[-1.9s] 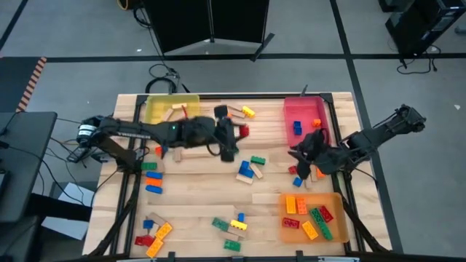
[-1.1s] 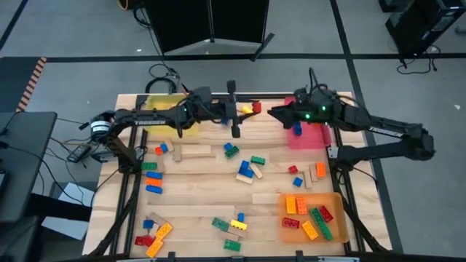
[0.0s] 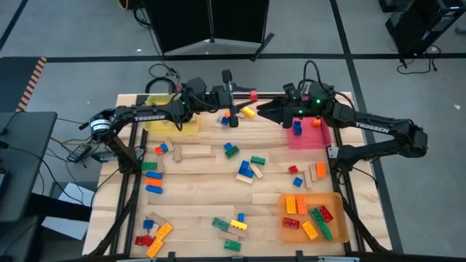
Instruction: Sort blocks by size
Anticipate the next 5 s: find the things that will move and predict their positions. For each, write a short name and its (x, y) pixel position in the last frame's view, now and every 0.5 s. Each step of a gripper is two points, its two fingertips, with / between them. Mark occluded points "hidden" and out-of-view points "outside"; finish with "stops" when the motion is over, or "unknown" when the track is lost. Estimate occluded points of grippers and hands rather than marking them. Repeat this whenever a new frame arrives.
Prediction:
small red brick: (253, 95) (256, 101) (259, 103) (260, 104) (261, 104) (266, 101) (277, 95) hidden hidden hidden hidden
robot's left gripper: (256, 92)/(257, 101) (258, 97)/(258, 106) (262, 100)/(262, 109) (263, 101)/(263, 110) (263, 100)/(263, 109) (260, 92)/(263, 106) (256, 91)/(261, 105) (254, 102)/(259, 115) (249, 107)/(253, 120) (249, 120)/(250, 132) (243, 136)/(244, 148)
robot's right gripper: (257, 111)/(257, 107) (259, 106)/(257, 100) (258, 106)/(258, 101) (258, 106)/(258, 102) (258, 107)/(258, 104) (259, 105)/(259, 102) (280, 96)/(284, 95) (299, 122)/(305, 121) (304, 136)/(312, 136) (302, 135)/(312, 134) (301, 138)/(310, 137)

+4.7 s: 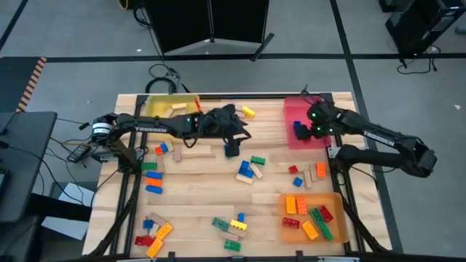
robot's left gripper: (247, 125)/(249, 138) (237, 142)/(238, 154) (192, 159)/(200, 168) (167, 186)/(176, 193) (154, 203)/(160, 214) (154, 207)/(156, 219) (161, 209)/(157, 221) (164, 210)/(158, 221) (168, 215)/(162, 227) (164, 210)/(159, 220) (160, 213)/(159, 216)

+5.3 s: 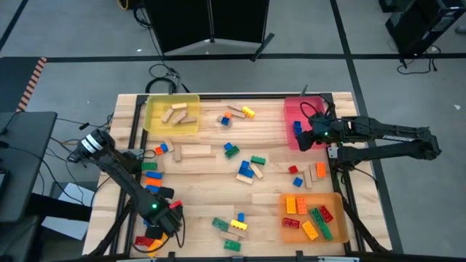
robot's left gripper: (164, 213)/(164, 216) (187, 181)/(188, 184) (184, 128)/(185, 131) (185, 115)/(186, 118) (187, 122)/(187, 126) (190, 114)/(190, 119) (196, 108)/(199, 113) (213, 125)/(216, 131) (223, 147)/(225, 153) (206, 141)/(208, 148) (201, 142)/(204, 148)
robot's right gripper: (295, 138)/(303, 134) (295, 138)/(303, 134) (293, 137)/(300, 134) (286, 136)/(294, 133) (282, 138)/(290, 135) (283, 135)/(291, 132) (287, 143)/(295, 139) (287, 145)/(295, 140) (288, 140)/(295, 133) (310, 158)/(315, 150) (324, 172)/(330, 160)

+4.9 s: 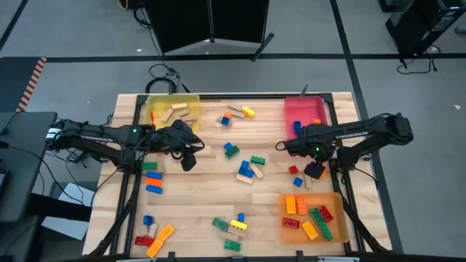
orange rectangular brick: (320, 170) (320, 170) (320, 170) (320, 170) (316, 172) (312, 173) (307, 175) hidden hidden hidden (299, 225)
small red brick: (293, 170) (293, 170) (293, 170) hidden hidden hidden (287, 161) stops
robot's right gripper: (323, 170)/(329, 160) (320, 177)/(324, 161) (324, 180)/(324, 162) (322, 181)/(322, 164) (325, 179)/(325, 164) (313, 179)/(318, 165) (295, 185)/(308, 178) (294, 218)/(310, 215) (292, 225)/(309, 222) (294, 226)/(310, 223) (310, 190)/(326, 189)

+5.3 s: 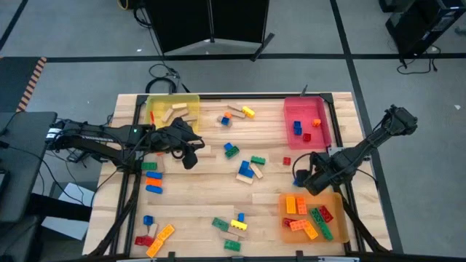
yellow brick: (248, 111) (248, 111) (248, 111) hidden (248, 111) (249, 111) (252, 109) (263, 120) (279, 141) hidden hidden
robot's left gripper: (202, 138)/(204, 145) (200, 133)/(203, 139) (199, 130)/(203, 136) (200, 130)/(203, 136) (200, 130)/(203, 136) (199, 128)/(203, 134) (199, 128)/(203, 134) (199, 129)/(203, 136) (200, 131)/(203, 137) stops
robot's right gripper: (308, 182)/(322, 182) (286, 170)/(298, 168) (252, 139)/(260, 136) (236, 112)/(242, 105) (246, 114)/(253, 106) (248, 119)/(253, 112) (251, 117)/(253, 115) (259, 113)/(262, 110) (277, 149)/(281, 147) (306, 199)/(311, 199) (312, 217)/(318, 216)

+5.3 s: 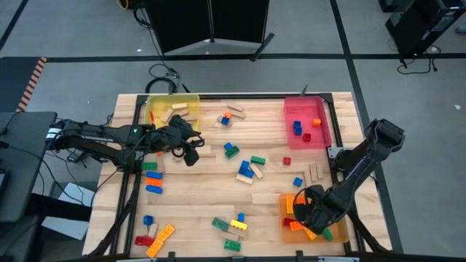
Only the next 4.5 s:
robot's left gripper: (201, 134)/(204, 140) (201, 134)/(204, 140) (201, 134)/(204, 140) (200, 131)/(206, 143) (198, 128)/(206, 139) (176, 129)/(188, 132) (174, 142)/(186, 144) (174, 158)/(187, 159) (175, 158)/(184, 158) (185, 154)/(189, 154)
robot's right gripper: (311, 215)/(317, 214) (308, 217)/(316, 216) (308, 214)/(318, 213) (288, 166)/(295, 166) (267, 134)/(276, 131) (269, 116)/(278, 110) (274, 108)/(282, 102) (276, 108)/(283, 100) stops

